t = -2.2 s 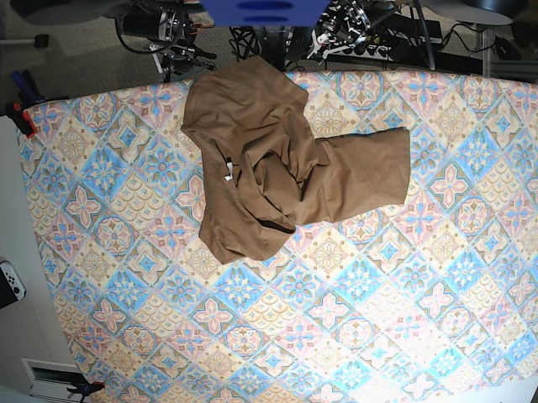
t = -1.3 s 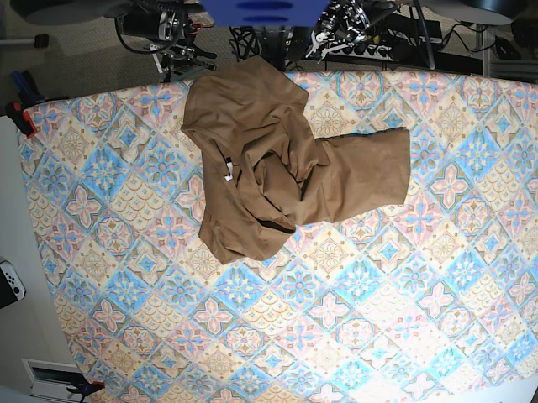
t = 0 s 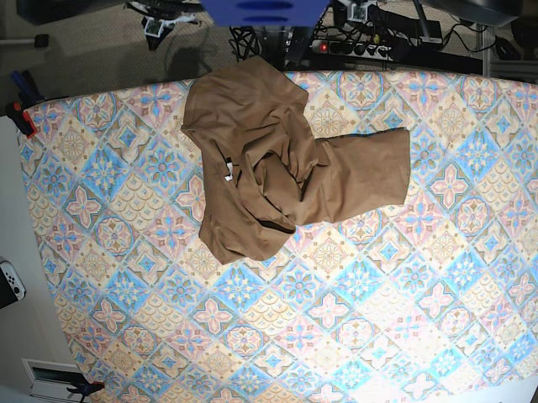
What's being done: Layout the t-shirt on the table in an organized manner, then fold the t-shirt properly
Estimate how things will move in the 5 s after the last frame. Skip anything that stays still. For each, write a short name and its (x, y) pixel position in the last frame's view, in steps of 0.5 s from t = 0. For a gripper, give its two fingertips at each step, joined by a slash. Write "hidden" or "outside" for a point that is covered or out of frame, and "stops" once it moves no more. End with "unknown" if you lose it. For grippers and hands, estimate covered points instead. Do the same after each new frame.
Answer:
robot's left gripper: (342, 30)/(342, 30) (368, 36)/(368, 36) (371, 59)/(370, 59) (389, 72)/(389, 72) (373, 121)/(373, 121) (366, 135)/(366, 135) (402, 138)/(401, 138) (401, 138)/(400, 138) (404, 138)/(398, 137) (404, 132)/(398, 132) (404, 132)/(398, 131)
robot's right gripper: (154, 45)/(154, 45) (143, 22)/(142, 22) (134, 36)/(134, 36) (124, 47)/(124, 47) (109, 84)/(109, 84) (142, 108)/(134, 107) (161, 102)/(153, 101) (166, 92)/(159, 91) (168, 90)/(161, 89) (183, 107)/(171, 104) (223, 105)/(212, 102)

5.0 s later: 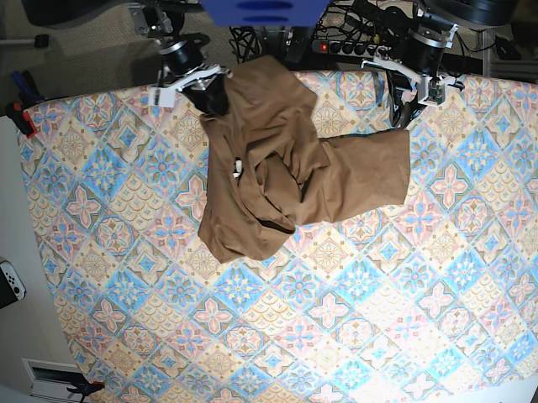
brown t-shirt: (284, 165) (281, 165) (265, 169) (242, 177) (240, 177) stops
robot's left gripper: (404, 132)/(398, 131) (404, 132)/(398, 131) (402, 127)/(395, 126) (399, 131)/(393, 130) (415, 158)/(390, 153) (424, 151)/(402, 149) (400, 163)/(387, 161) (384, 165)/(384, 165) (429, 173)/(407, 171) (433, 176)/(412, 174) (398, 169)/(379, 165)
robot's right gripper: (223, 105)/(212, 102) (226, 101)/(225, 101) (149, 136)/(149, 136) (109, 176)/(108, 176) stops

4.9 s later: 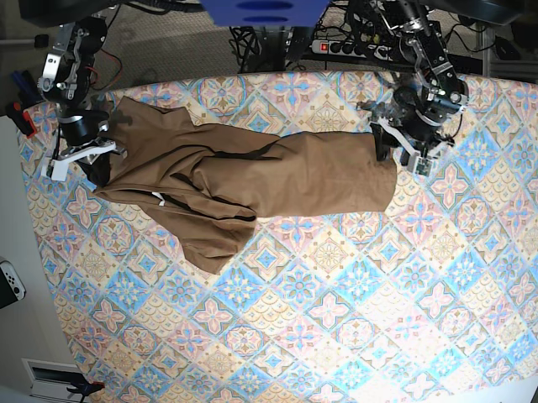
brown t-shirt: (238, 178) (236, 179) (242, 194) (252, 214) (260, 210) (272, 208) stops
robot's left gripper: (405, 172)/(385, 168) (371, 169)/(369, 168) (418, 213)/(415, 213) (471, 213)/(468, 213) (468, 210)/(465, 210) (447, 209)/(445, 208) (457, 199)/(443, 197) (461, 189)/(446, 186) (463, 189)/(448, 187) (462, 187)/(447, 185) (461, 181)/(446, 179)
robot's right gripper: (108, 173)/(108, 173) (109, 173)/(108, 173) (104, 199)/(104, 198) (97, 220)/(97, 220) (116, 231)/(116, 231) (137, 239)/(136, 239) (139, 251)/(120, 248) (156, 192)/(139, 188) (171, 175)/(155, 171) (201, 169)/(197, 169) (159, 165)/(159, 165)

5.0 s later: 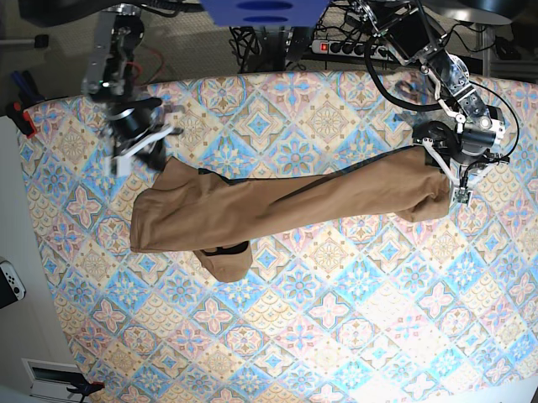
brown t-shirt: (272, 207) (272, 207) (273, 208) (273, 208) (273, 208) (269, 203) (263, 197) stops
robot's left gripper: (461, 181)/(446, 178) (455, 178)/(440, 175) (455, 177)/(440, 174) (455, 176)/(441, 173) (455, 176)/(440, 174) (455, 176)/(441, 173) (451, 164)/(436, 161) (457, 168)/(435, 169) (462, 166)/(440, 167) (459, 163)/(439, 164) (439, 170)/(418, 168)
robot's right gripper: (163, 158)/(163, 158) (176, 146)/(165, 146) (175, 141)/(155, 144) (165, 172)/(146, 172) (164, 172)/(156, 172) (143, 193)/(142, 193) (149, 149)/(148, 149) stops

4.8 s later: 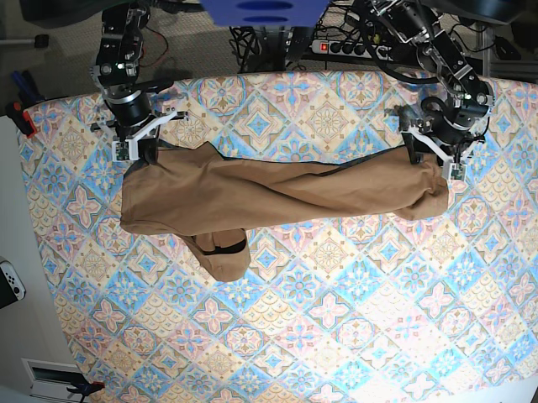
brown t-shirt: (263, 195) (263, 195) (266, 188) (275, 207) (286, 221) (285, 229) (293, 263) (302, 317) (298, 313) (295, 309) (290, 305)
robot's left gripper: (441, 172)/(420, 170) (422, 168)/(421, 168) (440, 183)/(439, 183) (458, 221)/(457, 221) (484, 263)/(483, 263) (489, 233)/(488, 233) (505, 277)/(504, 277) outside (515, 258)/(514, 258) outside (504, 289)/(503, 289)
robot's right gripper: (150, 152)/(149, 152) (150, 153)/(149, 153) (138, 152)/(137, 152) (131, 197)/(130, 197) (107, 245)/(105, 245) (95, 231)/(94, 231) (65, 333)/(63, 332) (56, 371)/(54, 370) (54, 325)/(53, 325) (67, 362)/(66, 362) (62, 355)/(61, 355)

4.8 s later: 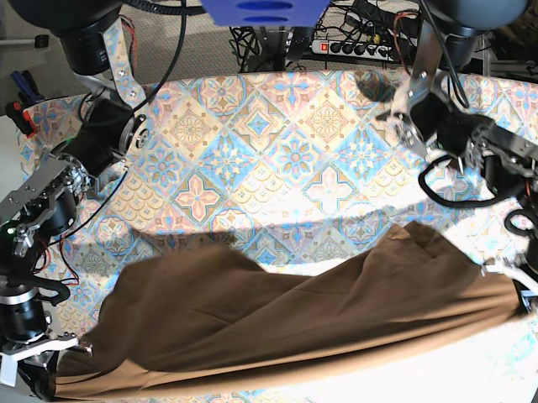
brown t-shirt: (290, 317) (290, 293) (291, 269) (294, 264) (303, 262) (303, 262) (303, 262) (303, 262) (303, 262) (305, 261) (305, 254)
robot's left gripper: (530, 319)/(529, 319) (504, 286)/(502, 286) (439, 274)/(439, 273) (454, 279)/(447, 280) (462, 268)/(443, 268) (452, 227)/(431, 223) (463, 220)/(441, 216) (468, 207)/(446, 204) (462, 208)/(441, 203) (450, 196)/(430, 191) (447, 196)/(427, 190)
robot's right gripper: (48, 380)/(46, 379) (59, 356)/(58, 355) (131, 358)/(130, 357) (158, 341)/(142, 337) (161, 352)/(138, 347) (115, 280)/(93, 273) (120, 256)/(98, 249) (150, 240)/(128, 236) (152, 248)/(135, 243) (141, 284)/(140, 284) (136, 270)/(134, 270)

